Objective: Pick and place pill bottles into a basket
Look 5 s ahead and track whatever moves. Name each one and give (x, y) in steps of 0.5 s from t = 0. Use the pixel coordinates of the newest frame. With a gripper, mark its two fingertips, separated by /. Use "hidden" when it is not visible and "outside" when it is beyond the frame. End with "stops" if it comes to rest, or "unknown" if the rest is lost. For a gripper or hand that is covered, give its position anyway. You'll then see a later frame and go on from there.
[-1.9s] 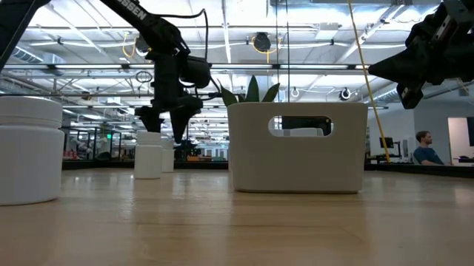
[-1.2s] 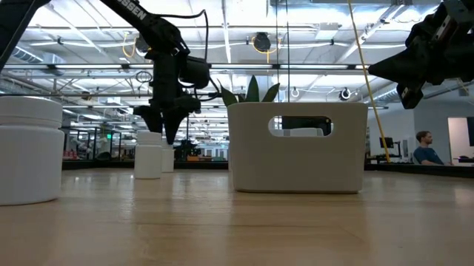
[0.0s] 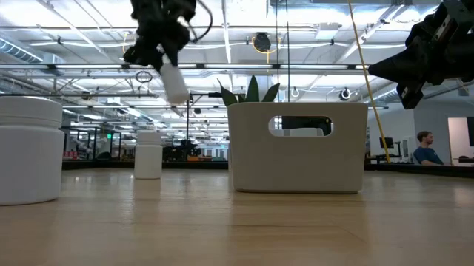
white pill bottle: (174, 83) (221, 78) (268, 72) (315, 66) (313, 90) (303, 121) (301, 143) (309, 153) stops
robot's left gripper: (167, 76)/(176, 67) (227, 9)/outside (283, 4)/outside (295, 58)/(309, 41) (291, 81)/(301, 68) (291, 107)/(299, 97) (291, 128)/(300, 121) (295, 127)/(306, 118) (267, 95)/(275, 85) (213, 17)/outside outside

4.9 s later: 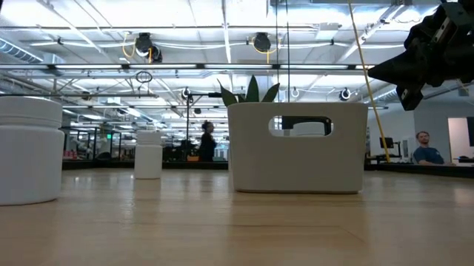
white pill bottle: (21, 151) (21, 151) (21, 151) (21, 151) (21, 151) (21, 151) (21, 151) (22, 150) (26, 148) (46, 135) (90, 98)
robot's left gripper: outside outside outside (70, 11)/outside (63, 68)/(35, 19) (56, 102)/(28, 68) (55, 121)/(22, 94) (47, 139)/(7, 118) (39, 136)/(12, 122) (49, 134)/(30, 121) (94, 94)/(91, 75)

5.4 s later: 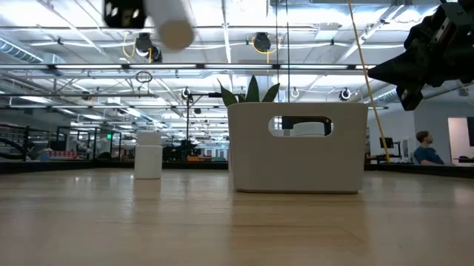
white pill bottle: (169, 16) hidden hidden hidden hidden (270, 116) (271, 149) (272, 153) stops
robot's left gripper: (164, 19)/outside outside outside (254, 28)/(261, 13) (260, 77)/(267, 69) (260, 108)/(269, 103) (261, 136)/(270, 135) (263, 137)/(274, 135) (238, 94)/(244, 90) (182, 37)/(186, 31) (148, 2)/outside

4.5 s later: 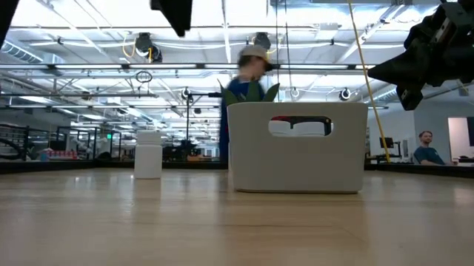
robot's left gripper: (182, 37)/(186, 31) (148, 2)/outside (149, 10)/outside (148, 63)/(159, 48) (148, 112)/(160, 103) (144, 133)/(158, 125) (153, 132)/(167, 124) (148, 146)/(159, 141) (143, 147)/(152, 144) (148, 146)/(155, 143) (148, 144)/(152, 140)

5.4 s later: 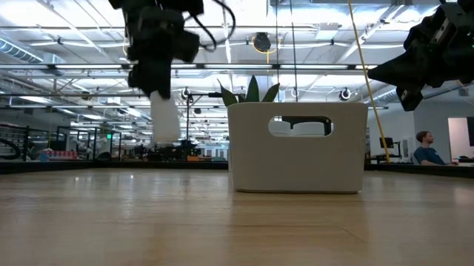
white pill bottle: (164, 117) hidden hidden hidden (256, 39) (258, 82) (254, 106) hidden hidden hidden hidden
robot's left gripper: (163, 110)/(167, 102) outside outside outside (251, 29)/(254, 16) (259, 75)/(261, 68) (257, 97)/(258, 92) (253, 114)/(252, 111) (257, 132)/(257, 130) (262, 137)/(262, 135) (260, 138)/(262, 134)

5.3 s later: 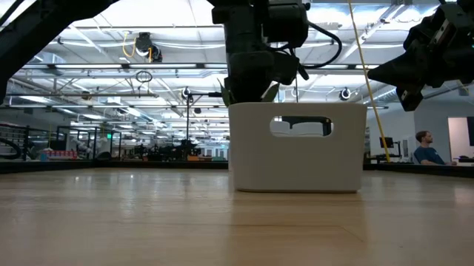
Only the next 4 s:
robot's left gripper: (251, 139)/(253, 135) (247, 133)/(248, 131) (248, 92)/(253, 83) (240, 41)/(241, 40) (216, 0)/outside (132, 42)/(133, 39) (115, 62)/(114, 58) (111, 42)/(108, 38) (110, 53)/(106, 49)

